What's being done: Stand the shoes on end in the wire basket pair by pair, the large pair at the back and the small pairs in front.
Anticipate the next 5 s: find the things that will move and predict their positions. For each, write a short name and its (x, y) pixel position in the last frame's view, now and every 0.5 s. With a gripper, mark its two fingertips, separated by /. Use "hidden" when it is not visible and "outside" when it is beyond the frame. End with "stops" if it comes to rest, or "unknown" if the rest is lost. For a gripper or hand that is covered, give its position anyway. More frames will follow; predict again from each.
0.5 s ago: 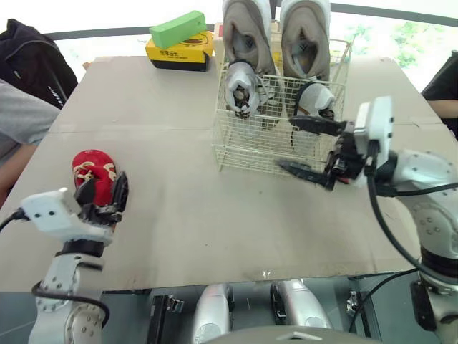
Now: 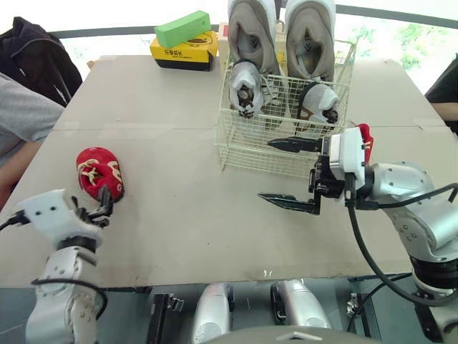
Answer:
small red shoe: (97, 176) (169, 124) (240, 73) (287, 122) (293, 140) (274, 126) (252, 107) (238, 94) (248, 83) (249, 116) (250, 129)
left gripper: (74, 195)/(105, 185) (136, 149)/(156, 150) (197, 104)/(206, 115) (239, 127)/(237, 141) (234, 105)/(236, 146) (236, 108)/(239, 135) (242, 120)/(245, 123) (225, 108)/(228, 111) (229, 87)/(232, 100) (226, 113)/(227, 138) (221, 131)/(222, 161)
right gripper: (257, 195)/(267, 143) (278, 122)/(282, 91) (299, 48)/(297, 39) (304, 112)/(310, 79) (304, 134)/(314, 111) (291, 127)/(303, 113) (275, 117)/(289, 108) (293, 133)/(308, 113) (305, 193)/(321, 163) (304, 196)/(321, 168) (327, 177)/(347, 155)

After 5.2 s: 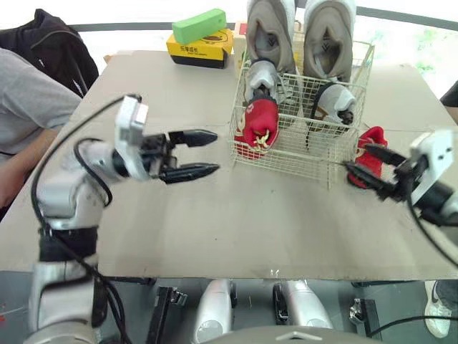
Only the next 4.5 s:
small red shoe: (364, 156) (364, 156) (372, 159) (353, 99) (336, 93) (326, 133) (324, 141) (326, 140) (328, 140) (330, 140)
left gripper: (218, 136)/(220, 167) (261, 166)/(268, 202) (264, 178)/(271, 216) (257, 175)/(265, 208) (251, 171)/(262, 201) (245, 168)/(260, 199) (237, 176)/(252, 205) (233, 181)/(248, 208) (230, 184)/(247, 210) (228, 187)/(245, 212)
right gripper: (343, 163)/(364, 145) (365, 153)/(370, 147) (378, 152)/(380, 149) (366, 100)/(375, 95) (349, 100)/(361, 96) (333, 146)/(342, 144) (311, 178)/(330, 160) (294, 169)/(311, 151) (278, 151)/(289, 137) (262, 133)/(268, 124)

